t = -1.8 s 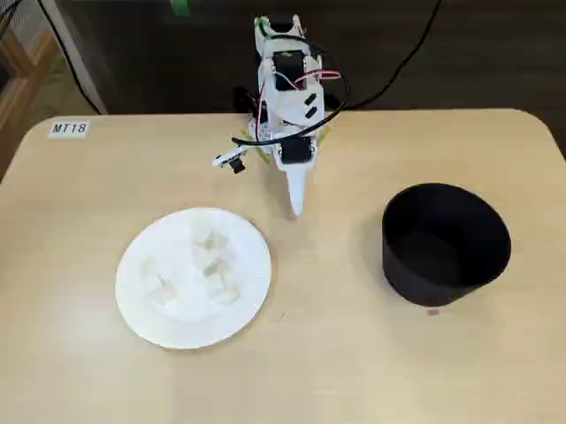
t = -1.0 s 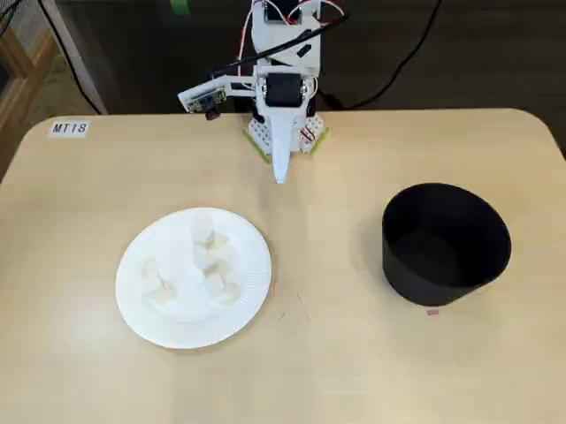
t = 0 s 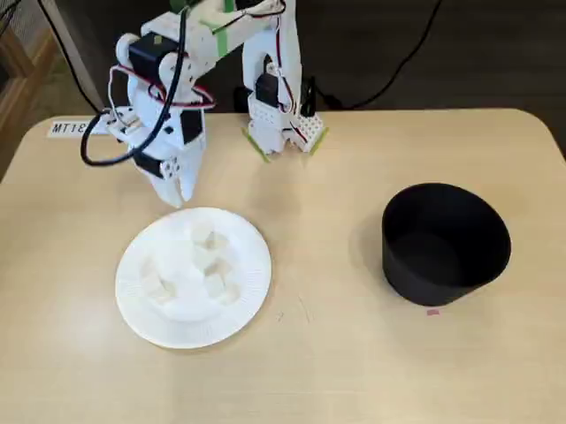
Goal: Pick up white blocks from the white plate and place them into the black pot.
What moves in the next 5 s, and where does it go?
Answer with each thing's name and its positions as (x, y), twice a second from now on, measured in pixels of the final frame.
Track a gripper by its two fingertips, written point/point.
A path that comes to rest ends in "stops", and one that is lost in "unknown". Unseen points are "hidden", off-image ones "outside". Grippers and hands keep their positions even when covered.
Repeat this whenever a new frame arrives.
white block: (154, 286) (154, 286) (154, 286) (154, 286) (155, 282) (165, 259) (356, 210) (440, 204) (444, 250) (432, 274) (424, 273)
white robot gripper: (179, 208)/(187, 201) (148, 261)/(185, 235) (134, 290)/(179, 264) (136, 294)/(177, 273) (141, 291)/(169, 280) (164, 268)/(173, 254) (366, 222)/(352, 210) (455, 215)/(432, 208) (464, 228)/(435, 219) (374, 220)/(360, 212) (264, 217)/(274, 202)

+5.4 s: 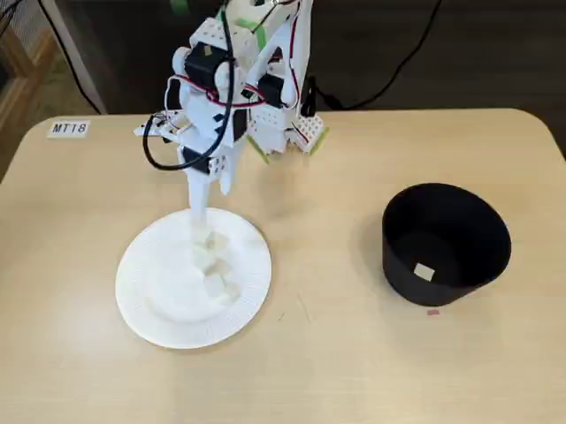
white block: (203, 235) (203, 235) (201, 236) (193, 244) (314, 221) (427, 209) (454, 238) (447, 272) (445, 277) stops
white robot gripper: (199, 224)/(225, 194) (178, 247)/(211, 212) (187, 255)/(210, 229) (184, 259)/(203, 237) (317, 232)/(314, 218) (441, 216)/(419, 212) (482, 222)/(443, 224) (445, 226)/(406, 226) (337, 235)/(336, 230) (287, 245)/(299, 232) (237, 254)/(261, 234)

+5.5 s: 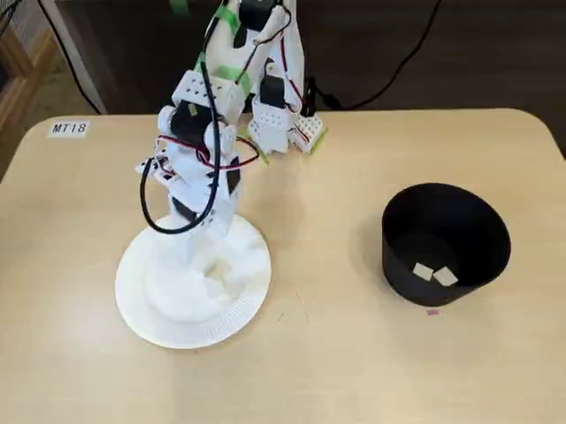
white block: (424, 273) (424, 273) (424, 273) (424, 273) (424, 273) (424, 273) (407, 269) stops
white block: (205, 261) (206, 260) (189, 270) (266, 256) (423, 221) (453, 230) (454, 249) stops
white robot gripper: (187, 264)/(224, 236) (193, 270)/(219, 248) (176, 284)/(201, 263) (262, 267)/(270, 251) (437, 228)/(417, 225) (472, 234)/(447, 239) (450, 230)/(439, 233) (286, 245)/(288, 238) (228, 268)/(241, 250) (204, 291)/(229, 263) (194, 314)/(225, 275)

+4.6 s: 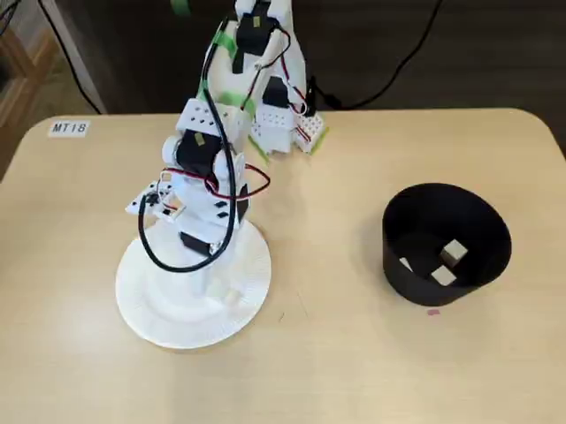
white block: (443, 277) (443, 277) (443, 277) (443, 277) (443, 277) (443, 277) (438, 279) (432, 280) stops
white block: (217, 288) (217, 288) (214, 289) (198, 312) (306, 221) (472, 167) (461, 210) (449, 252) (445, 269) stops
white robot gripper: (199, 296)/(226, 265) (193, 319)/(225, 277) (202, 305)/(221, 282) (193, 329)/(203, 305) (309, 230)/(305, 216) (493, 167)/(463, 175) (480, 187)/(457, 193) (468, 207)/(450, 212) (413, 204)/(402, 206) (330, 185)/(326, 183) (297, 185)/(297, 182)

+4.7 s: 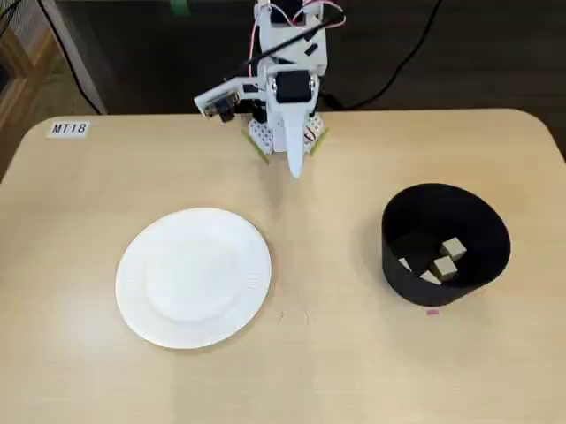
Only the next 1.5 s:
white robot gripper: (296, 178)/(296, 174) (297, 190)/(297, 187) (298, 203)/(298, 199) (298, 213)/(298, 209)

